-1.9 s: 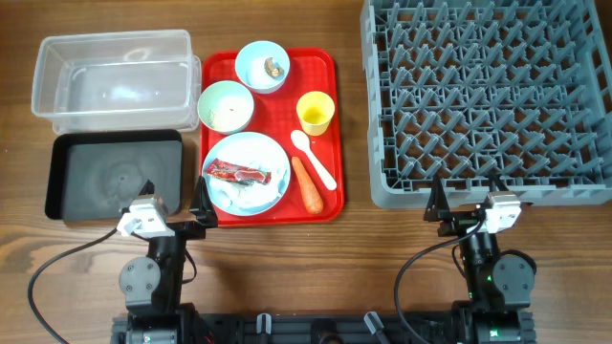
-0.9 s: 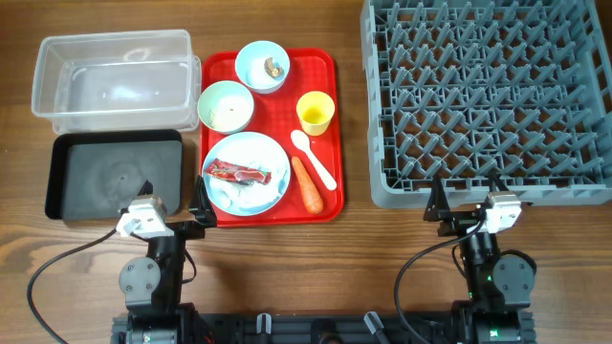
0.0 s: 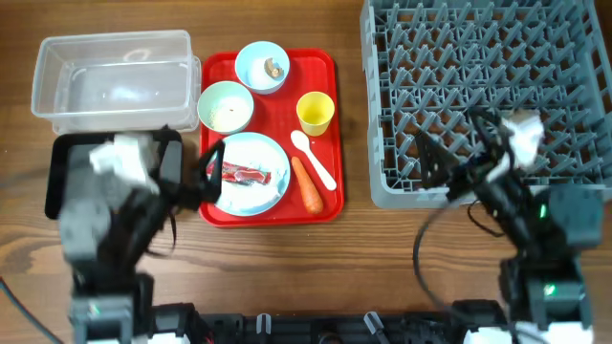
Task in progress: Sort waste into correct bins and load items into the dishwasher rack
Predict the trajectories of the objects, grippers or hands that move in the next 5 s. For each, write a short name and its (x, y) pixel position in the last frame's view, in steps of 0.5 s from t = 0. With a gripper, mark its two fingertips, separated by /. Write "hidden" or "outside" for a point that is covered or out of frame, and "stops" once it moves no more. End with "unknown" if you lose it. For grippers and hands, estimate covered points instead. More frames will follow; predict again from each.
red wrapper: (238, 173) (238, 173) (240, 175) (242, 174) hidden hidden hidden (158, 93) stops
large crumpled white napkin: (244, 178) (244, 178) (244, 183) (246, 183) (246, 174) (233, 156) (177, 123) (133, 97) stops
robot's left gripper: (171, 127)/(220, 138) (247, 153)/(289, 153) (221, 189)/(258, 165) (226, 188)/(265, 166) (245, 174)/(247, 173) (232, 105)/(232, 105) (115, 64)/(122, 57) (118, 80)/(155, 53) (234, 152)/(270, 150) (252, 178)/(276, 178) (264, 176)/(264, 176)
robot's right gripper: (417, 130)/(467, 107) (400, 106)/(441, 99) (396, 107)/(435, 107) (396, 107)/(434, 108) (396, 109)/(434, 110) (396, 109)/(434, 110) (395, 110)/(433, 112) stops

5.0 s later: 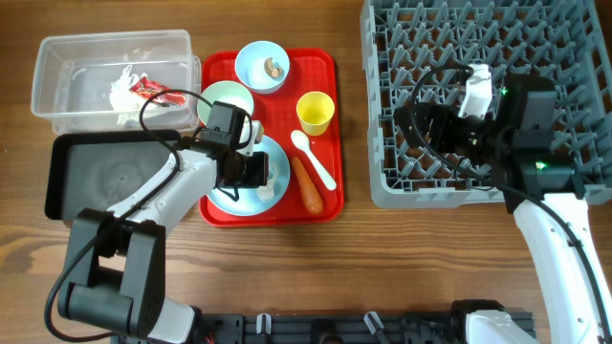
small white tissue scrap: (268, 185) (220, 87) (171, 86) hidden (167, 81) stops
orange carrot: (307, 185) (307, 185) (307, 185) (307, 185) (307, 185) (307, 185) (309, 186) (312, 186) (314, 186) (311, 186) (287, 174)
yellow cup: (316, 113) (316, 113) (316, 113) (316, 113) (316, 113) (316, 113) (316, 113) (316, 113) (315, 109) (315, 94) (319, 98)
white plastic spoon: (313, 159) (313, 159) (313, 159) (313, 159) (313, 159) (313, 159) hidden hidden hidden (329, 159) (329, 159)
robot's left gripper: (264, 176)/(264, 176) (226, 99)/(226, 99) (112, 81)/(151, 56) (152, 102)/(193, 81) (224, 131)/(262, 127) (289, 175)/(321, 173) (297, 188)/(321, 189) (297, 185)/(320, 188) (307, 193)/(331, 196) (315, 193)/(325, 195) (303, 176)/(314, 178)

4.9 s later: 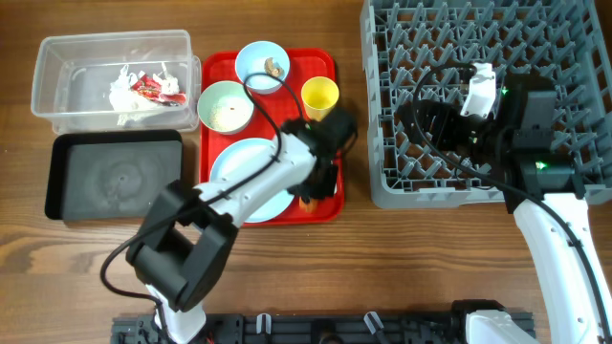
orange carrot: (306, 183) (212, 139) (82, 173) (108, 182) (101, 191) (100, 192) (100, 190) (100, 189) (100, 189) (100, 189) hidden
light green bowl: (226, 107) (226, 107) (226, 107) (226, 107) (226, 107) (226, 107) (226, 107) (226, 107) (226, 114) (225, 114) (180, 119)
white rice: (228, 115) (228, 115) (228, 115) (228, 115) (228, 115) (228, 115) (228, 115) (228, 116) (228, 123) (227, 124) (180, 130)
robot's left gripper: (306, 190)/(317, 192) (207, 142)/(219, 139) (82, 174)/(90, 164) (97, 192)/(114, 164) (79, 82)/(126, 52) (207, 45)/(253, 44) (246, 99)/(274, 103) (246, 110)/(264, 110) (253, 120)/(258, 120) (252, 118)/(252, 118) (218, 103)/(219, 103)

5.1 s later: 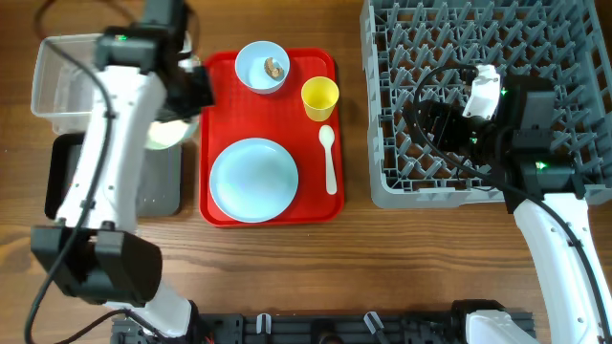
light green bowl: (169, 120) (151, 143) (144, 151) (137, 147) (131, 142) (129, 134) (148, 120) (179, 103) hidden hidden (229, 117)
white rice: (168, 132) (147, 155) (138, 167) (135, 174) (133, 179) stops
robot's left gripper: (197, 109)/(197, 109) (142, 138)/(142, 138) (156, 133)/(156, 133) (127, 131)/(127, 131) (128, 127)/(128, 127) (117, 118)/(117, 118) (117, 116)/(117, 116) (257, 98)/(257, 98) (253, 122)/(253, 122) (230, 120)/(265, 122) (259, 62)/(287, 75)

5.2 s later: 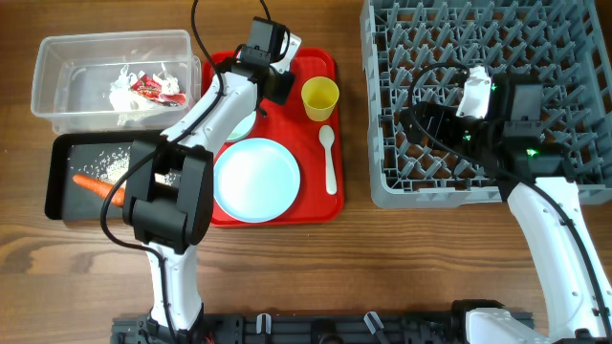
light blue bowl: (260, 69) (252, 75) (251, 62) hidden (201, 145) (180, 163) (177, 161) (163, 160) (148, 159) (179, 110) (221, 50)
brown food scrap: hidden hidden hidden hidden (202, 140) hidden hidden hidden (144, 187) hidden hidden
robot's left gripper: (266, 73)/(286, 83) (277, 87)/(277, 87) (278, 67)/(279, 67) (251, 113)/(251, 113) (232, 140)/(232, 140) (217, 161)/(217, 161) (182, 146)/(182, 146) (134, 145)/(134, 145) (134, 149)/(134, 149) (133, 137)/(133, 137) (225, 49)/(225, 49)

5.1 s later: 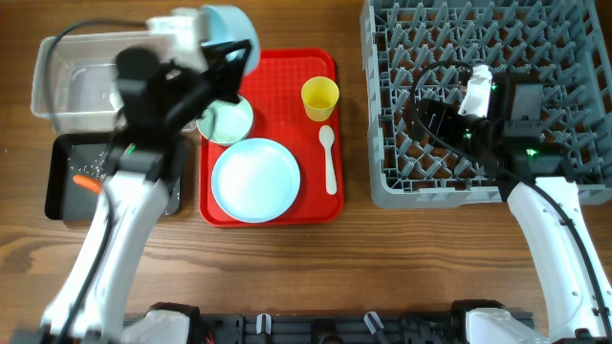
light blue bowl: (229, 38) (253, 40) (266, 79) (273, 89) stops
yellow cup: (319, 98) (319, 98) (319, 98) (317, 99) (317, 100) (317, 102) (316, 104) (319, 104) (318, 95) (309, 65) (312, 58)
robot's left gripper: (250, 42)/(250, 42) (284, 46)/(284, 46) (285, 81)/(285, 81) (279, 79)/(296, 86) (288, 72)/(309, 76) (306, 96)/(318, 99) (306, 88)/(318, 90) (296, 91)/(305, 92) (308, 91)/(308, 91) (275, 44)/(275, 44) (304, 51)/(304, 51)
robot's right gripper: (405, 112)/(446, 121) (405, 112)/(446, 122) (405, 113)/(446, 122) (405, 113)/(446, 122) (405, 113)/(446, 122) (405, 113)/(445, 122) (405, 114)/(445, 123) (405, 114)/(445, 123) (405, 114)/(445, 123) (387, 84)/(419, 81) (349, 90)/(367, 54)

